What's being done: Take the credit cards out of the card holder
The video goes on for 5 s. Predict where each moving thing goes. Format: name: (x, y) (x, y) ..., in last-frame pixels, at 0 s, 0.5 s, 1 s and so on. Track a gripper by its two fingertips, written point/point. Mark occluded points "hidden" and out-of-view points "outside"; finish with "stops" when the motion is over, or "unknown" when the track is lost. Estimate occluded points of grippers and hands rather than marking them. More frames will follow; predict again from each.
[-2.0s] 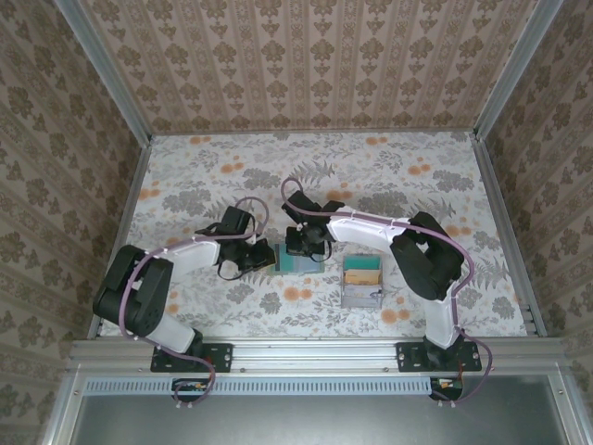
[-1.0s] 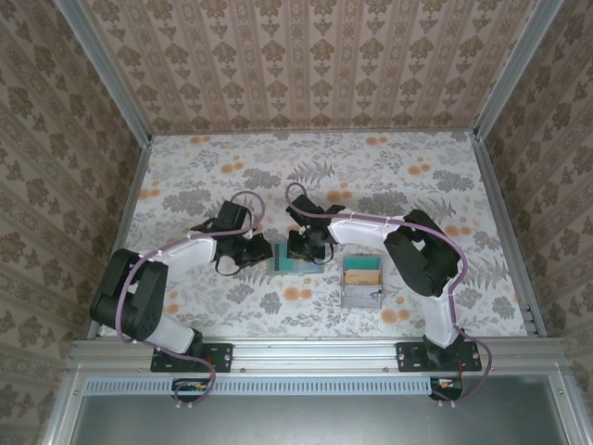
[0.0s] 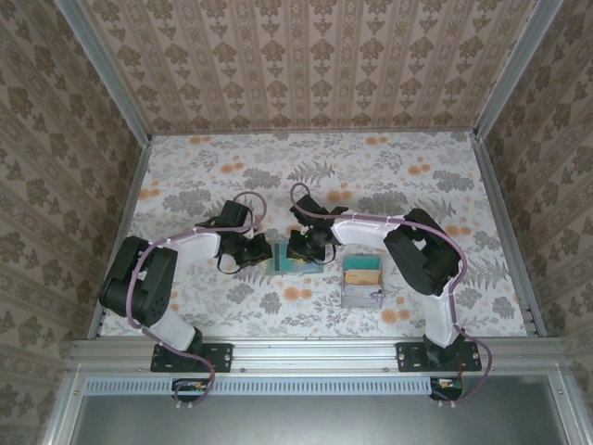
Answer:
teal card with black stripe: (283, 258) (284, 258) (284, 258) (284, 258) (284, 258) (283, 258) (290, 258) (291, 258) (288, 258) (299, 257) (311, 247)
robot's right gripper: (291, 257)/(295, 259) (292, 258)/(293, 259) (297, 257)/(297, 258) (295, 253)/(300, 255) (291, 256)/(296, 257) (290, 256)/(291, 256) (298, 256)/(299, 256) (297, 253)/(302, 256) (295, 255)/(295, 255) (306, 254)/(307, 254) (319, 251)/(320, 251)

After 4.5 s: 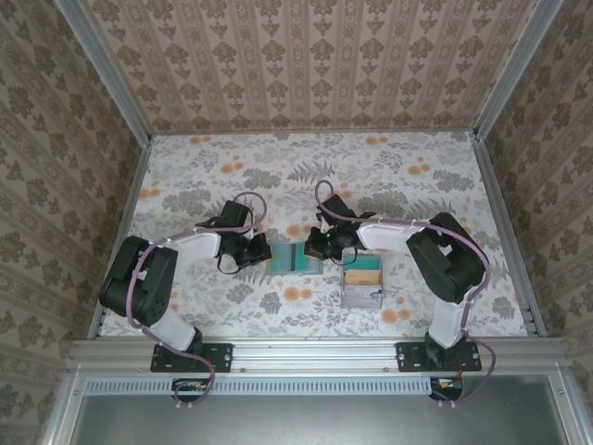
teal card with black stripe: (299, 257) (311, 247) (323, 237) (349, 246) (361, 257) (364, 263) stops
robot's left gripper: (269, 258)/(270, 258) (269, 258)/(269, 258) (267, 251)/(267, 250) (250, 236)/(273, 228) (245, 243)/(269, 235) (242, 243)/(267, 235) (241, 244)/(266, 236) (242, 247)/(267, 239) (249, 253)/(269, 246) (260, 262)/(274, 257) (267, 262)/(279, 258)
robot's right gripper: (306, 254)/(307, 254) (319, 251)/(319, 251) (327, 233)/(327, 233) (351, 246)/(351, 246) (362, 258)/(362, 257) (364, 265)/(365, 259) (354, 246)/(361, 232) (362, 225)/(374, 218) (349, 217)/(352, 217) (319, 250)/(320, 250) (310, 258)/(310, 258)

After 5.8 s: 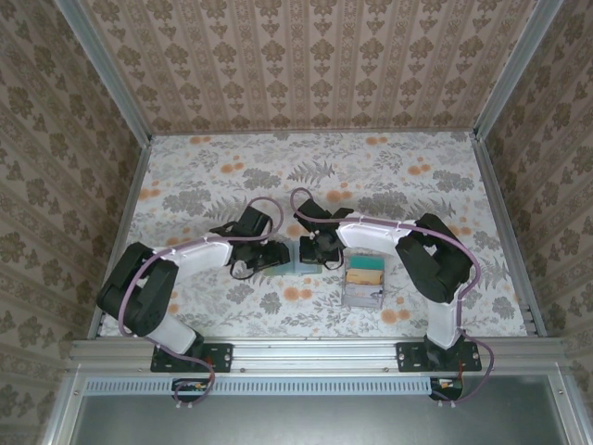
teal card with printed face: (280, 259) (283, 258) (286, 258) (286, 258) (287, 258) (287, 258) (287, 258) (287, 258) (291, 257) (292, 257) (300, 255)
robot's left gripper: (273, 264)/(286, 260) (279, 261)/(294, 256) (291, 253)/(304, 250) (301, 251)/(312, 249) (276, 260)/(277, 259) (274, 264)/(274, 264) stops
robot's right gripper: (310, 261)/(310, 261) (309, 261)/(310, 261) (321, 253)/(321, 253) (324, 239)/(325, 239) (301, 247)/(303, 247) (295, 258)/(298, 259) (293, 261)/(298, 262) (295, 262)/(296, 262) (301, 258)/(304, 259) (296, 257)/(301, 259) (305, 258)/(305, 258)

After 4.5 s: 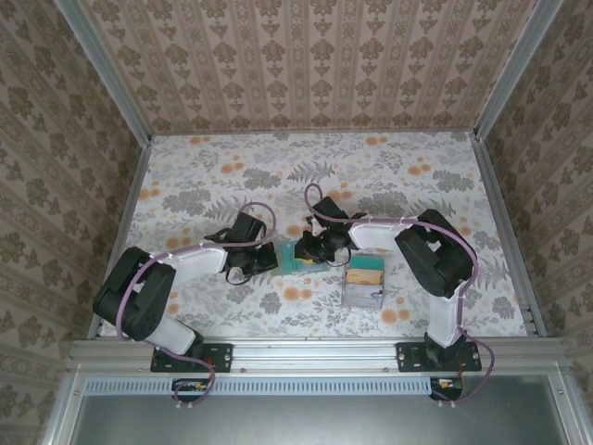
teal card with printed face: (292, 257) (300, 255) (313, 253) (327, 249) (342, 244) hidden hidden hidden (368, 261) stops
robot's left gripper: (274, 265)/(274, 265) (274, 265)/(274, 265) (274, 265)/(274, 265) (273, 247)/(279, 245) (244, 232)/(272, 222) (237, 230)/(264, 220) (230, 231)/(257, 220) (225, 230)/(253, 221) (214, 231)/(242, 221) (192, 224)/(224, 216) (153, 227)/(185, 215)
robot's right gripper: (296, 257)/(301, 259) (304, 258)/(305, 258) (317, 253)/(317, 254) (323, 228)/(324, 228) (346, 230)/(347, 229) (367, 258)/(367, 257) (375, 264)/(376, 263) (374, 265)/(375, 261) (372, 257)/(381, 242) (381, 220)/(417, 211) (409, 212)/(443, 217)

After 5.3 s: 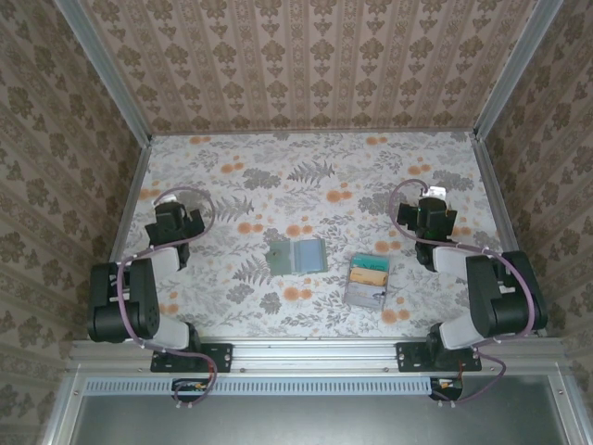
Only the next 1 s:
robot's left gripper: (159, 225)/(190, 216) (172, 211)/(203, 207) (177, 215)/(208, 212)

